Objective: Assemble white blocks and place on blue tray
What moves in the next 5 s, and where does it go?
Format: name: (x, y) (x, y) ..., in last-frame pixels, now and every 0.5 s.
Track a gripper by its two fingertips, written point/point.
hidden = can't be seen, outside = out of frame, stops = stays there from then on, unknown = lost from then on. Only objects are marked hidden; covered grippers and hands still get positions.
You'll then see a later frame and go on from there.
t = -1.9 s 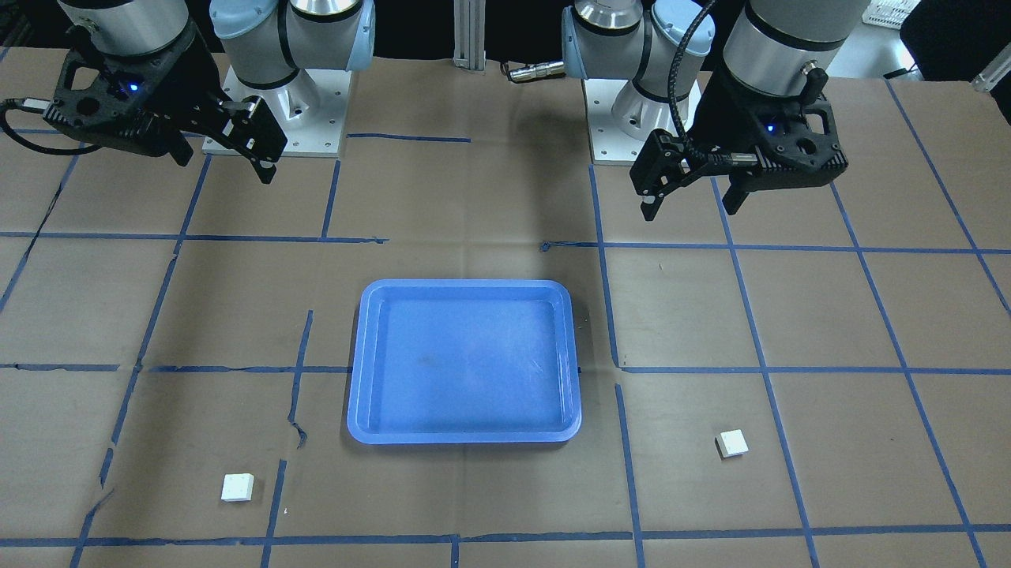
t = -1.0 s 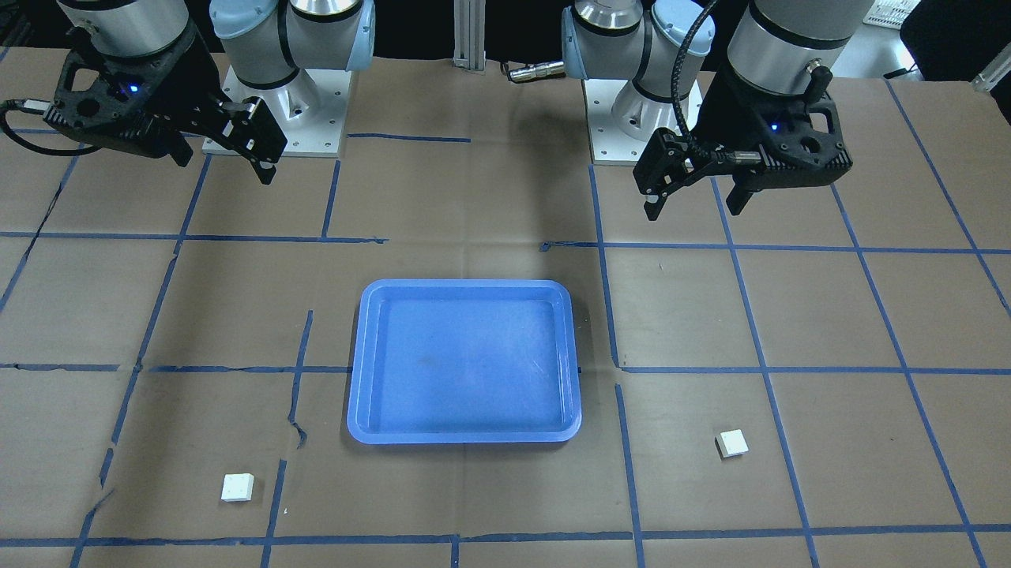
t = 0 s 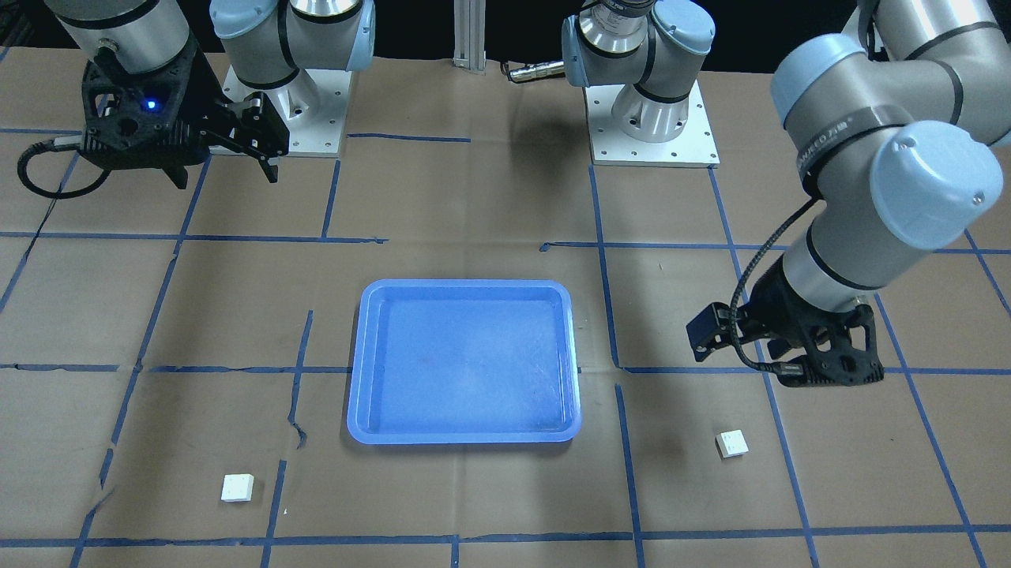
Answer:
small white block: (731, 443) (731, 443) hidden hidden hidden hidden (677, 403) (594, 389) (536, 378) (515, 371) (493, 365)
robot's left gripper: (767, 350)/(699, 352) (778, 421)/(718, 423) (760, 439)/(704, 443) (752, 448)/(701, 451) (733, 448)/(709, 450) (735, 434)/(713, 430) (684, 395)/(666, 379) (584, 391)/(578, 368) (507, 373)/(507, 352) (482, 371)/(482, 351) (478, 374)/(478, 354)
robot's right gripper: (273, 179)/(190, 184) (257, 193)/(183, 234) (213, 230)/(164, 294) (147, 301)/(109, 378) (146, 405)/(130, 488) (193, 449)/(190, 524) (224, 445)/(220, 513) (238, 446)/(231, 512) (246, 445)/(239, 509) (249, 457)/(242, 503) (244, 470)/(240, 503)

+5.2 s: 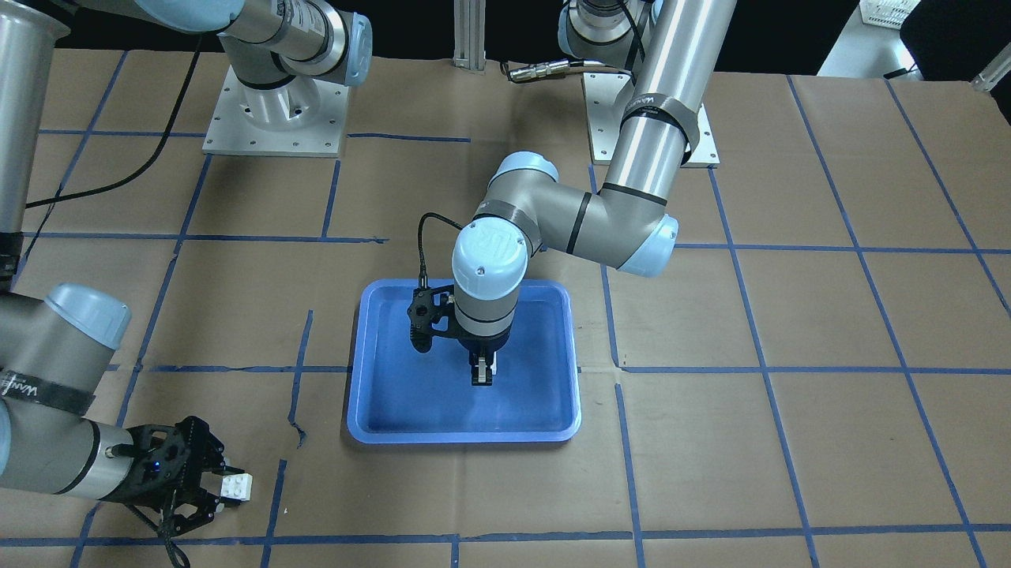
small white block: (237, 488) (221, 492) (205, 497) (218, 458) (246, 420) (324, 399) (402, 378) (448, 366) (455, 364) (462, 363) (464, 361)
robot's left gripper: (478, 375)/(478, 349) (479, 378)/(478, 331) (508, 329)/(497, 280) (581, 268)/(549, 221) (629, 245)/(562, 220) (642, 220)/(569, 216) (646, 227)/(572, 225) stops
robot's right gripper: (242, 476)/(239, 501) (234, 482)/(229, 508) (213, 486)/(207, 514) (205, 462)/(198, 491) (256, 405)/(249, 432) (371, 378)/(365, 402) (443, 356)/(438, 378) (451, 364)/(447, 384) (464, 360)/(461, 379) (468, 357)/(465, 376) (467, 352)/(465, 371)

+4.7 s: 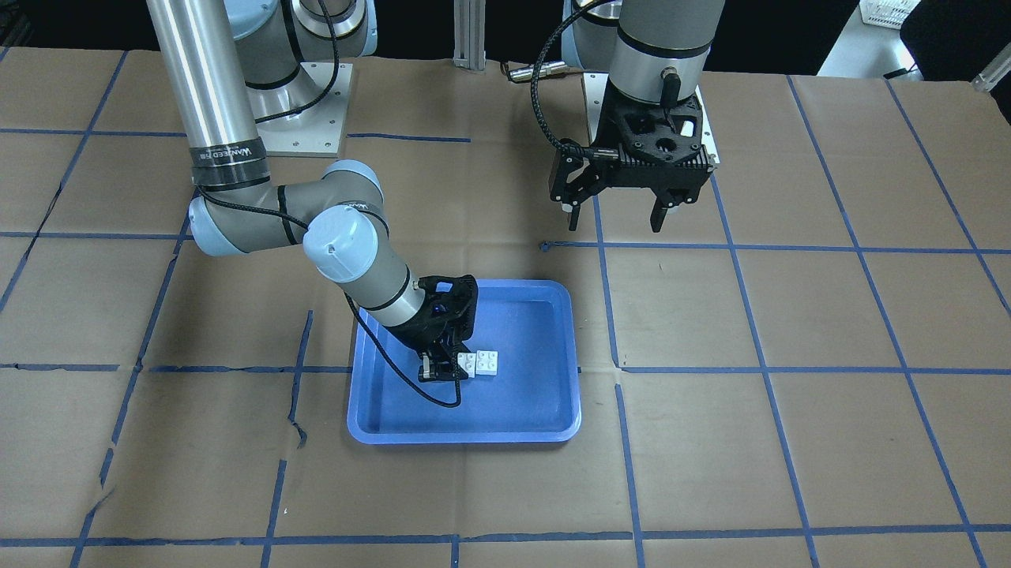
robot's left gripper: (649, 228)/(574, 226) (649, 228)/(574, 226) (649, 228)/(573, 226) (649, 230)/(573, 228) (649, 231)/(573, 229) (649, 242)/(572, 240) (660, 247)/(584, 246) (666, 249)/(590, 249) (672, 248)/(596, 249) (686, 246)/(609, 247) (691, 244)/(614, 245)
robot's right gripper: (468, 356)/(465, 375) (467, 350)/(464, 369) (467, 350)/(464, 369) (468, 351)/(466, 371) (469, 352)/(467, 371) (470, 353)/(467, 372) (470, 353)/(467, 372) (470, 352)/(466, 373) (470, 351)/(466, 374) (469, 342)/(463, 381) (471, 345)/(458, 396)

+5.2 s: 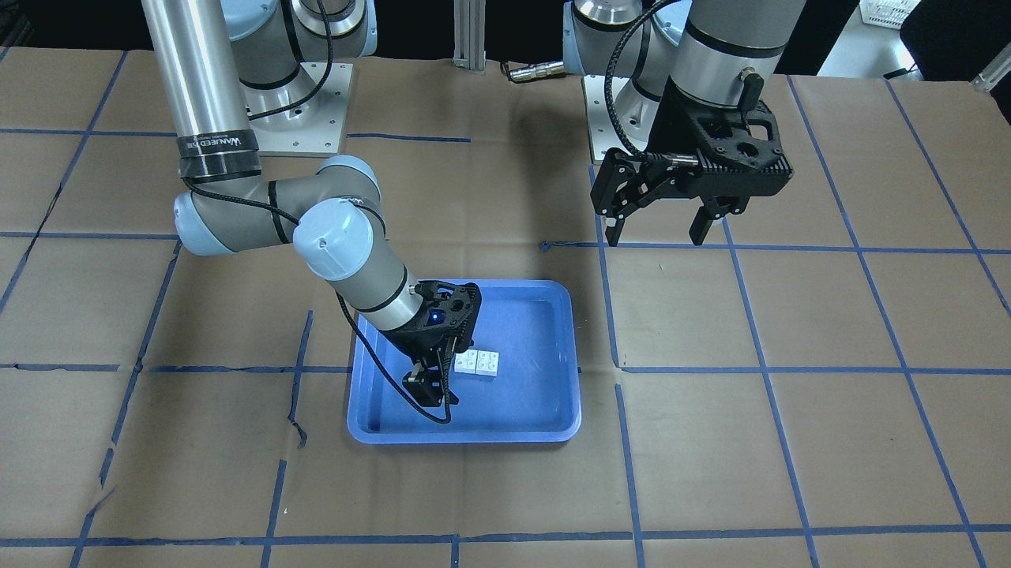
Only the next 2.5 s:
robot's right gripper: (470, 345)/(455, 398) (434, 329)/(411, 386) (357, 308)/(312, 364) (285, 265)/(209, 292) (258, 202)/(175, 196) (282, 192)/(200, 182)

